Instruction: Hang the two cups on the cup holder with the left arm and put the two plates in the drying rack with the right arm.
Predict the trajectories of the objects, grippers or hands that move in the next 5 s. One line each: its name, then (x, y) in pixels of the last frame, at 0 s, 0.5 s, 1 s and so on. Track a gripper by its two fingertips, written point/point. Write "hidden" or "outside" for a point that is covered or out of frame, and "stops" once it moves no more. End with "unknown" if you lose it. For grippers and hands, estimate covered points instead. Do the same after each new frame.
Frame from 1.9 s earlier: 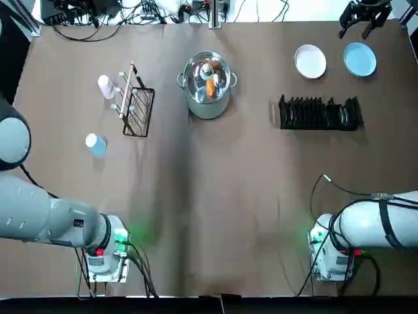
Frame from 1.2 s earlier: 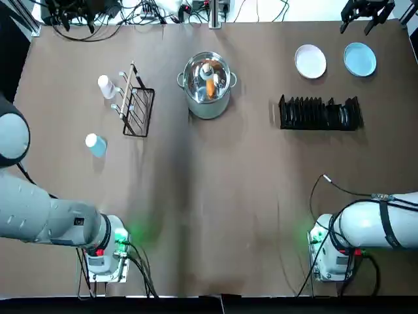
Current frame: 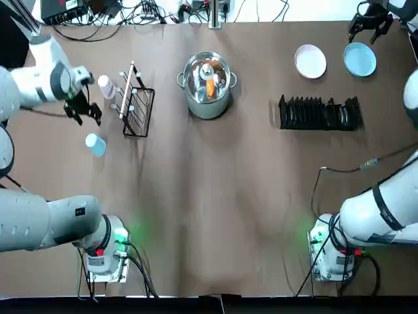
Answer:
light blue cup: (96, 145) (96, 145) (96, 145) (96, 145) (92, 131) (88, 102) (97, 83) (109, 79) (114, 80) (116, 82) (119, 89)
light blue plate: (360, 60) (360, 60) (360, 60) (360, 60) (360, 60) (358, 61) (353, 64) (355, 68) (358, 69) (357, 85) (357, 97)
left gripper: (80, 124)/(99, 125) (84, 131)/(101, 132) (87, 138)/(102, 138) (89, 142)/(103, 142) (84, 127)/(99, 129) (78, 97)/(95, 99) (89, 81)/(104, 78) (100, 78)/(115, 72) (106, 80)/(121, 73) (108, 82)/(122, 75) (106, 82)/(123, 75)
right gripper: (350, 41)/(372, 43) (356, 52)/(373, 55) (361, 62)/(374, 67) (364, 68)/(375, 74) (364, 70)/(372, 75) (366, 71)/(370, 74) (366, 71)/(369, 73) (370, 67)/(372, 69) (372, 58)/(374, 60) (370, 68)/(372, 70) (368, 78)/(371, 80)

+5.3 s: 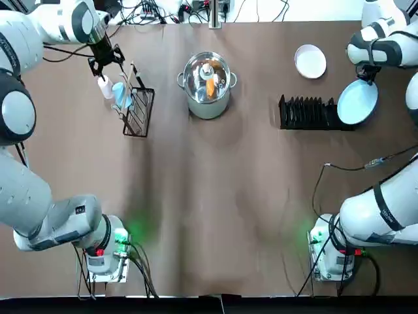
white cup: (107, 87) (107, 87) (107, 87) (106, 84) (105, 81) (104, 77) (109, 57) (119, 60) (120, 67) (121, 72) (122, 74)
light blue plate: (357, 102) (351, 103) (346, 103) (346, 105) (347, 107) stops
white plate: (310, 61) (310, 61) (310, 61) (310, 61) (310, 61) (310, 61) (310, 61) (310, 61) (310, 61) (310, 61) (319, 66)
left gripper: (104, 81)/(124, 73) (98, 81)/(117, 78) (94, 82)/(112, 83) (95, 81)/(112, 81) (96, 79)/(111, 79) (97, 77)/(110, 76) (102, 59)/(116, 53) (111, 64)/(125, 55) (113, 71)/(127, 63) (114, 75)/(128, 67) (105, 64)/(121, 59)
right gripper: (368, 82)/(371, 85) (362, 84)/(365, 86) (357, 86)/(359, 88) (349, 81)/(355, 82) (341, 76)/(350, 76) (333, 71)/(345, 70) (323, 72)/(332, 76) (319, 73)/(324, 79) (317, 74)/(321, 79) (320, 72)/(322, 74) (332, 69)/(334, 71)

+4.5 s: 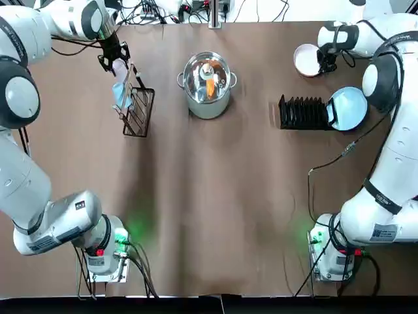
white plate: (309, 60) (318, 66) (328, 71) (338, 77) (346, 85) (344, 94) (338, 99) (334, 104) stops
left gripper: (115, 76)/(128, 68) (106, 64)/(122, 59) (96, 53)/(115, 51) (89, 39)/(112, 39) (89, 23)/(114, 23) (84, 20)/(108, 20) stops
right gripper: (319, 72)/(321, 74) (331, 69)/(333, 71) (343, 66)/(345, 68) (355, 64)/(357, 66) (361, 69)/(363, 71) (356, 75)/(359, 77) (347, 81)/(350, 83) (341, 86)/(343, 88) (337, 89)/(342, 90) (336, 84)/(344, 84) (333, 67)/(341, 65)

